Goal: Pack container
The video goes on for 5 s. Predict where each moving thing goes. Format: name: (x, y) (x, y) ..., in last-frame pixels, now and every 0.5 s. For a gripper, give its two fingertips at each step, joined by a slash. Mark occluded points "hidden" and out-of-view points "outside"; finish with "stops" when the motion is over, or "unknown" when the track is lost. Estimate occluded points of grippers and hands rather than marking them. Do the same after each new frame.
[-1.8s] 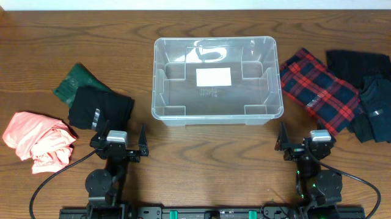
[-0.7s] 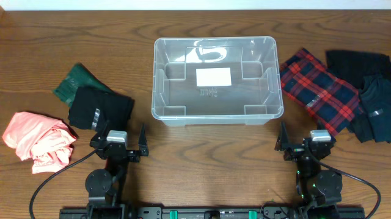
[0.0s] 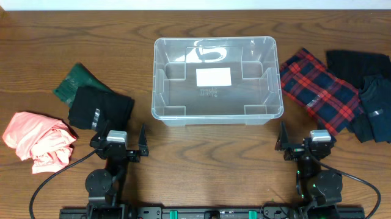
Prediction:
red plaid cloth: (321, 91) (321, 91) (321, 91) (321, 91) (321, 91) (321, 91) (321, 91) (320, 91) (319, 75) (271, 53) (228, 65)
robot's right gripper: (283, 122)/(317, 121) (288, 118)/(324, 118) (301, 100)/(341, 96) (310, 102)/(346, 87) (299, 113)/(326, 95) (298, 117)/(324, 101) (299, 111)/(322, 98) (311, 104)/(316, 102) (319, 93)/(321, 92) (288, 55)/(290, 54) (230, 84)/(231, 82)

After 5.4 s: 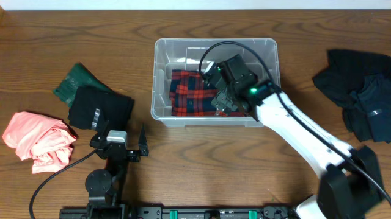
navy folded cloth: (376, 108) (376, 108) hidden hidden hidden (376, 108) (358, 80) (341, 52) (250, 48) (192, 65) (185, 73)
robot's right gripper: (219, 97)/(237, 73) (319, 70)/(357, 58) (337, 95)/(372, 90) (347, 103)/(381, 101) (362, 113)/outside (363, 117)/(382, 120) (378, 113)/(382, 114) (363, 69)/(364, 69) (254, 51)/(255, 50) (200, 70)/(200, 69) (205, 70)/(205, 69)

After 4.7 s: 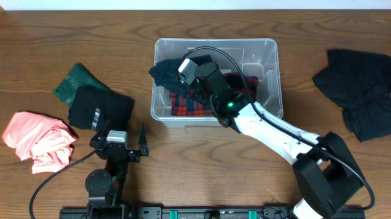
navy folded cloth: (181, 74) (188, 73) (193, 73) stops
large black garment: (359, 91) (359, 91) (359, 91) (359, 91) (359, 91) (359, 91) (361, 89) (364, 86) (350, 82) (276, 72) (230, 72)
robot's right gripper: (198, 75)/(198, 74) (208, 69)/(208, 69) (201, 85)/(222, 65) (292, 61)/(328, 53) (326, 97)/(359, 93) (334, 107)/(366, 102) (347, 102)/(365, 99) (355, 101)/(361, 100) (360, 76)/(365, 76) (283, 53)/(286, 51) (230, 90)/(231, 88)

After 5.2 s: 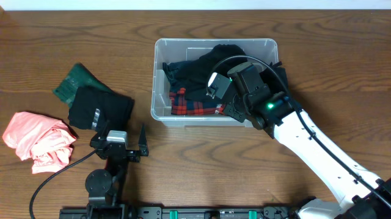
clear plastic bin: (216, 82) (209, 78) (206, 79) (209, 82) (206, 75) (205, 74) (203, 74) (205, 75) (209, 77) (212, 79) (216, 83)
red plaid cloth: (214, 94) (207, 91) (204, 91) (207, 94) (206, 88) (206, 88) (204, 86) (204, 86) (206, 87) (208, 89) (210, 92)
navy folded cloth: (193, 73) (186, 72) (182, 73) (184, 76) (182, 73) (182, 73) (181, 71) (182, 71) (184, 71) (186, 72) (190, 74)
large black garment: (229, 78) (219, 75) (214, 75) (217, 78) (216, 74) (216, 74) (210, 73) (210, 75) (212, 77) (214, 80) (217, 83)
robot's right gripper: (228, 96)/(229, 95) (218, 86)/(219, 85) (214, 102)/(214, 101) (220, 102)/(222, 96) (218, 81)/(234, 58) (254, 80)/(256, 79) (239, 85)/(250, 79) (247, 94)/(257, 90) (257, 72)/(274, 67) (272, 84)/(281, 83) (279, 117)/(288, 116)

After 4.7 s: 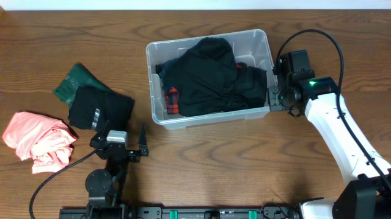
clear plastic bin: (212, 79) (219, 86) stops
red plaid cloth: (208, 89) (213, 95) (214, 97) (214, 97) (214, 97) (214, 97) (214, 97) (214, 97) (214, 97) (214, 97) hidden
navy folded cloth: (186, 72) (194, 75) stops
large black garment: (214, 80) (220, 86) stops
black folded cloth with tape: (101, 111) (101, 111) (101, 111) (101, 111) (101, 111) (101, 111) (101, 111) (101, 111) (100, 111) (130, 76) (175, 75)
robot's left gripper: (110, 121)/(143, 125) (110, 121)/(143, 125) (110, 121)/(143, 125) (112, 128)/(143, 129) (86, 119)/(119, 109) (75, 122)/(101, 104) (84, 134)/(104, 115) (91, 126)/(106, 110) (100, 118)/(101, 117) (116, 78)/(118, 77) (209, 82)/(211, 83)
robot's right gripper: (275, 100)/(284, 99) (277, 111)/(289, 110) (274, 81)/(295, 80) (319, 81)/(355, 90) (332, 83)/(366, 97) (330, 83)/(363, 96) (330, 83)/(363, 96) (330, 83)/(363, 96) (330, 83)/(364, 96) (331, 83)/(364, 96) (358, 90)/(390, 111)

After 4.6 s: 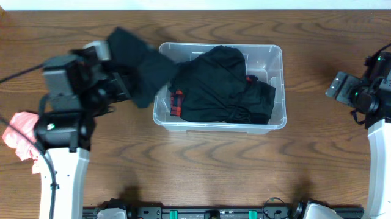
black folded cloth with tape: (137, 67) (185, 77) (233, 87) (252, 91) stops
pink cloth: (40, 141) (40, 141) (40, 141) (40, 141) (40, 141) (40, 141) (42, 138) (46, 132) (58, 97) (147, 61) (212, 66)
robot's left gripper: (135, 71)/(137, 71) (221, 90)/(222, 92) (248, 88)/(249, 89) (231, 92)/(251, 108) (141, 46)/(175, 54) (9, 124)/(31, 94) (20, 158)/(31, 130) (42, 144)/(47, 131) (40, 105)/(40, 104) (159, 57)/(160, 57) (219, 77)/(220, 77)
robot's right gripper: (337, 84)/(371, 98) (358, 90)/(390, 111) (357, 90)/(388, 111) stops

